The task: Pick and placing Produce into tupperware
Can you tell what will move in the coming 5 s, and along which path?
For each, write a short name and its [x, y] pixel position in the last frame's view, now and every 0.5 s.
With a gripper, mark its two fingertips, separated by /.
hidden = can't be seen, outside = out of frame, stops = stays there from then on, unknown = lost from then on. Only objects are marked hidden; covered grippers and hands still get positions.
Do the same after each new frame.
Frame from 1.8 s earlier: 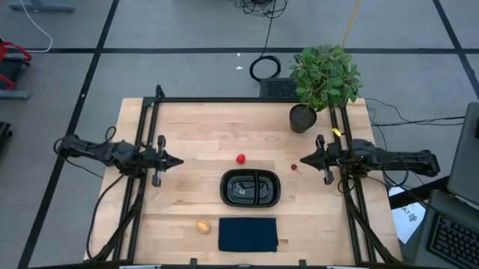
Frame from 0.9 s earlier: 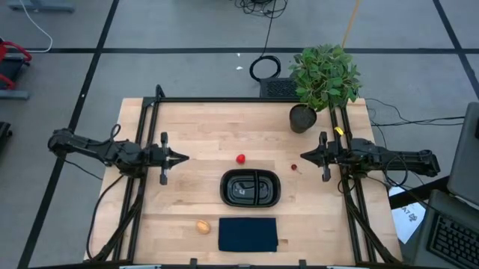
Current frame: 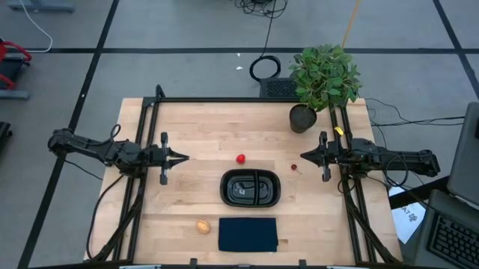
robot's right gripper: [301, 155]/[301, 155] [299, 153]/[299, 153] [299, 151]/[299, 151] [304, 155]/[304, 155] [302, 162]/[302, 162] [296, 166]/[298, 160] [294, 171]/[298, 159] stops

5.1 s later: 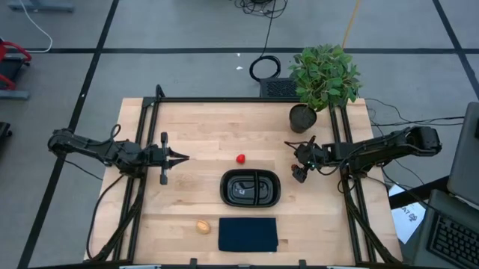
dark red cherry: [294, 167] [294, 167] [294, 167] [294, 167] [292, 166] [291, 165] [290, 165] [290, 165] [288, 165] [278, 165] [263, 167]
robot's right gripper: [292, 170]/[298, 161] [292, 171]/[297, 160] [292, 169]/[296, 161] [292, 168]/[294, 164] [289, 168]/[290, 164] [289, 168]/[290, 164] [289, 167]/[290, 163] [289, 167]/[290, 163] [288, 167]/[288, 163] [279, 165]/[280, 161] [263, 169]/[263, 165]

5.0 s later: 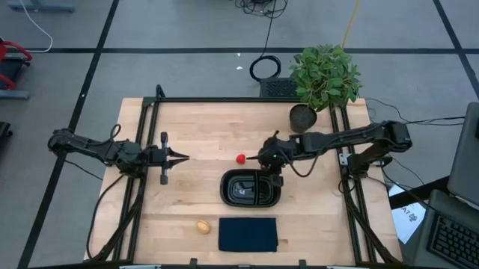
dark red cherry: [263, 167] [254, 165] [247, 174] [244, 182] [242, 185] stops
robot's right gripper: [263, 169]/[263, 165] [255, 165]/[255, 160] [246, 176]/[245, 172] [243, 183]/[242, 179] [240, 187]/[239, 183] [239, 188]/[238, 184] [238, 188]/[238, 184] [240, 189]/[239, 185] [240, 189]/[239, 185] [240, 191]/[239, 183] [238, 182]/[238, 176]

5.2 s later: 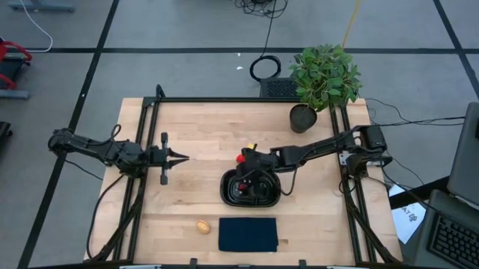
robot's right gripper: [237, 178]/[237, 177] [254, 159]/[254, 159] [276, 154]/[276, 154] [281, 157]/[281, 157] [289, 156]/[289, 156] [291, 156]/[291, 156] [291, 163]/[291, 163] stops

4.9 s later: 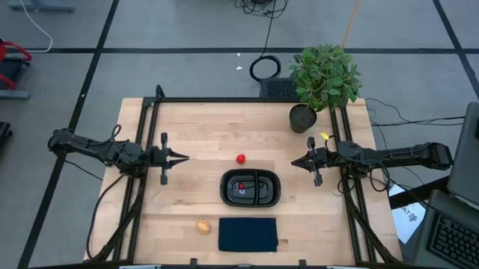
robot's left gripper: [189, 157]/[189, 159] [191, 169]/[191, 171] [197, 182]/[197, 184] [196, 202]/[195, 204] [200, 213]/[199, 215] [208, 214]/[200, 228] [211, 211]/[202, 230] [209, 213]/[201, 231] [208, 219]/[201, 236] [210, 220]/[204, 235] [207, 225]/[202, 235]

